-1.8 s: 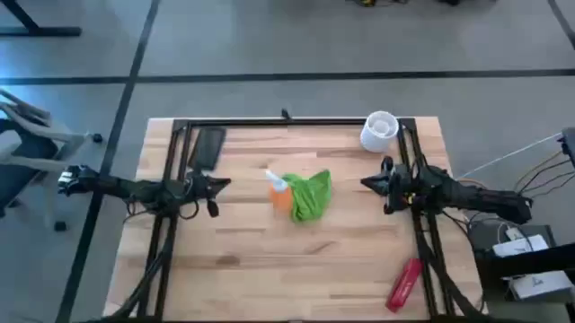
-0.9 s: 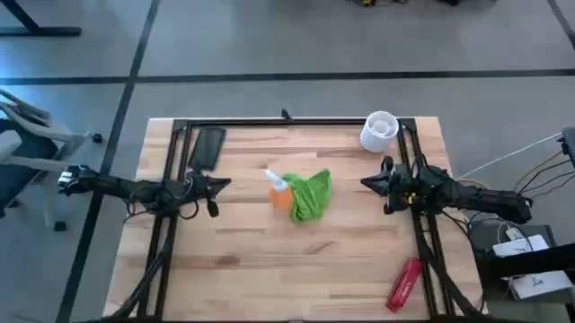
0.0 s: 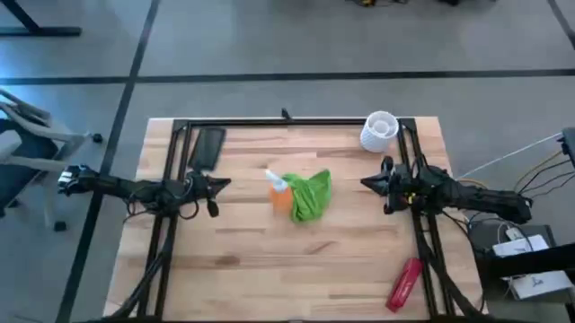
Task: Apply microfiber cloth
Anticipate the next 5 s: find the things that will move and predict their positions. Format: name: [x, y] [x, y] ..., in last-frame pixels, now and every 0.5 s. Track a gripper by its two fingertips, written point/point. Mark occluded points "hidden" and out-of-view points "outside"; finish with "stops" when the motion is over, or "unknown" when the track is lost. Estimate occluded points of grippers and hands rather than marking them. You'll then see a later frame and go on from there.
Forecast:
left gripper: [231, 179]/[231, 181] [231, 179]/[231, 181] [227, 170]/[228, 172] [229, 171]/[230, 173] [235, 183]/[235, 185] [245, 193]/[245, 195] [259, 196]/[259, 198] [266, 192]/[266, 194] [263, 194]/[263, 196] [266, 210]/[266, 212] [267, 211]/[267, 213]
right gripper: [360, 180]/[360, 182] [363, 177]/[363, 179] [358, 186]/[358, 188] [336, 179]/[336, 184] [314, 173]/[315, 184] [303, 182]/[305, 190] [294, 196]/[296, 201] [290, 205]/[291, 210] [292, 198]/[294, 203] [291, 187]/[293, 192] [288, 198]/[289, 201]

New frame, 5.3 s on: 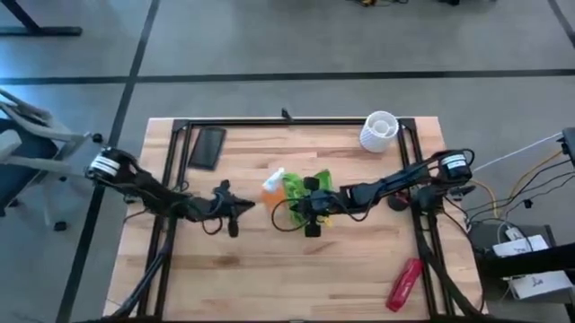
orange spray bottle: [273, 191] [274, 191] [275, 191] [276, 190] [271, 188] [267, 187] [252, 186] [265, 207] [275, 209] [291, 215] [305, 231]
left gripper: [255, 203]/[255, 205] [261, 186]/[265, 199] [266, 175]/[272, 190] [270, 166]/[279, 180] [263, 163]/[274, 180] [256, 160]/[270, 179] [225, 159]/[237, 174] [246, 174]/[254, 193] [256, 196]/[263, 215] [277, 212]/[280, 232] [288, 222]/[285, 243]
right gripper: [289, 206]/[290, 210] [302, 193]/[303, 196] [305, 191]/[305, 195] [305, 193]/[305, 196] [303, 195]/[304, 198] [302, 196]/[303, 200] [301, 196]/[302, 200] [301, 196]/[302, 200] [303, 199]/[304, 203] [309, 212]/[310, 215] [321, 230]/[322, 234]

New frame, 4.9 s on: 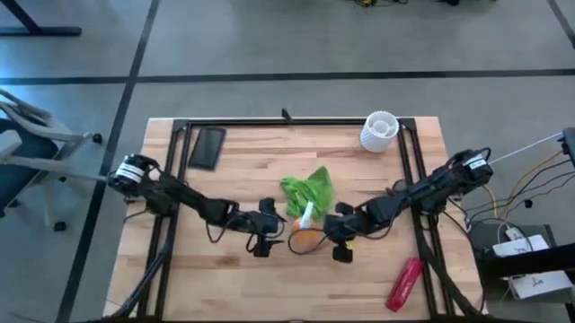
orange spray bottle: [305, 231] [305, 231] [305, 226] [308, 223] [303, 216] stops
black smartphone: [207, 149] [207, 149] [207, 149] [207, 149] [207, 149] [207, 149] [207, 149] [221, 154] [242, 189] [253, 224] [270, 255]
left gripper: [287, 221]/[285, 241] [290, 228]/[288, 248] [294, 236]/[291, 257] [303, 240]/[297, 260] [262, 195]/[264, 210] [217, 144]/[214, 163] [208, 151]/[208, 158] [219, 156]/[220, 162] [234, 192]/[236, 198] [244, 227]/[245, 233] [261, 256]/[260, 261]
right gripper: [323, 229]/[323, 232] [319, 232]/[320, 235] [321, 217]/[322, 220] [321, 228]/[322, 231] [329, 219]/[330, 223] [323, 223]/[324, 227] [323, 222]/[323, 225] [323, 222]/[323, 225] [318, 246]/[319, 248] [302, 271]/[303, 274] [293, 280]/[294, 286]

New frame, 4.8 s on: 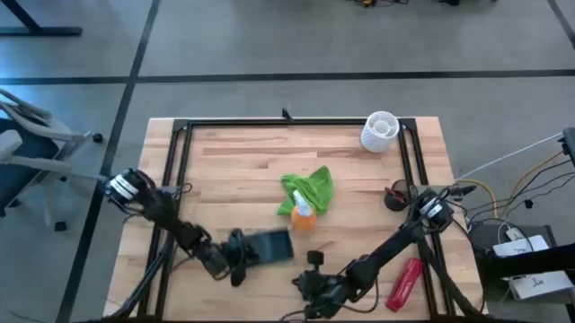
black smartphone: [266, 248] [276, 266] [278, 266] [280, 267] [279, 266] [278, 265] [277, 265] [276, 265] [276, 265] [272, 263] [268, 260]
left gripper: [256, 251]/[256, 257] [268, 263]/[267, 268] [265, 262]/[264, 267] [262, 260]/[261, 266] [263, 261]/[262, 266] [264, 262]/[263, 267] [265, 261]/[264, 268] [266, 260]/[263, 268] [266, 258]/[262, 269] [254, 257]/[252, 269] [247, 256]/[248, 270]
right gripper: [292, 280]/[293, 284] [296, 281]/[295, 289] [296, 279]/[295, 288] [297, 277]/[296, 286] [296, 277]/[294, 286] [294, 277]/[292, 285] [291, 277]/[289, 284] [287, 275]/[284, 282] [282, 274]/[280, 279] [282, 272]/[280, 277] [283, 269]/[281, 274]

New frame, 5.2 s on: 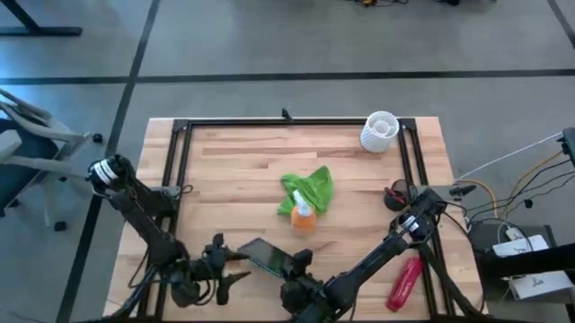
black smartphone: [267, 258] [264, 251] [263, 255] [263, 256] [264, 258] [265, 259] [263, 246] [257, 220] [255, 193] [249, 176] [264, 176]
left gripper: [250, 256]/[252, 272] [252, 253]/[252, 270] [258, 253]/[258, 261] [260, 252]/[257, 261] [261, 256]/[257, 263] [262, 261]/[259, 265] [262, 249]/[259, 254] [261, 224]/[258, 229] [253, 204]/[253, 209] [246, 189]/[247, 194] [256, 187]/[258, 192]
right gripper: [283, 267]/[281, 273] [280, 262]/[279, 267] [275, 260]/[273, 266] [273, 261]/[272, 267] [272, 263]/[271, 270] [291, 269]/[287, 280] [320, 260]/[314, 273] [326, 230]/[323, 244] [325, 202]/[325, 218] [321, 188]/[322, 207] [318, 183]/[320, 205]

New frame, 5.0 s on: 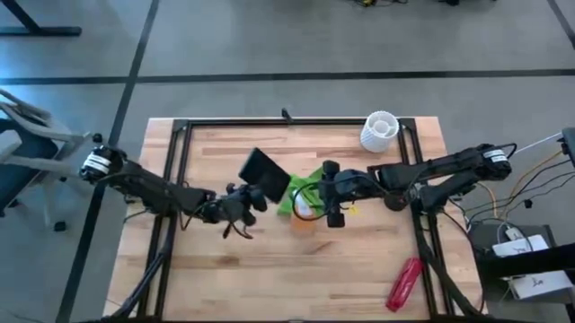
black smartphone: [265, 176] [270, 181] [269, 189] [267, 200] [267, 195] [269, 186] [272, 180] [275, 179] [276, 182] [279, 174] [281, 168]
left gripper: [257, 187]/[259, 192] [264, 190]/[265, 195] [267, 196]/[268, 202] [266, 208]/[266, 213] [265, 204]/[265, 209] [267, 194]/[268, 199] [268, 188]/[269, 194] [269, 189]/[270, 194] [270, 191]/[271, 196] [271, 184]/[273, 190] [273, 180]/[275, 185]
right gripper: [318, 183]/[320, 205] [314, 186]/[315, 215] [308, 191]/[308, 222] [306, 198]/[307, 229] [311, 201]/[316, 227] [312, 191]/[320, 216] [308, 194]/[318, 219] [301, 191]/[314, 215] stops

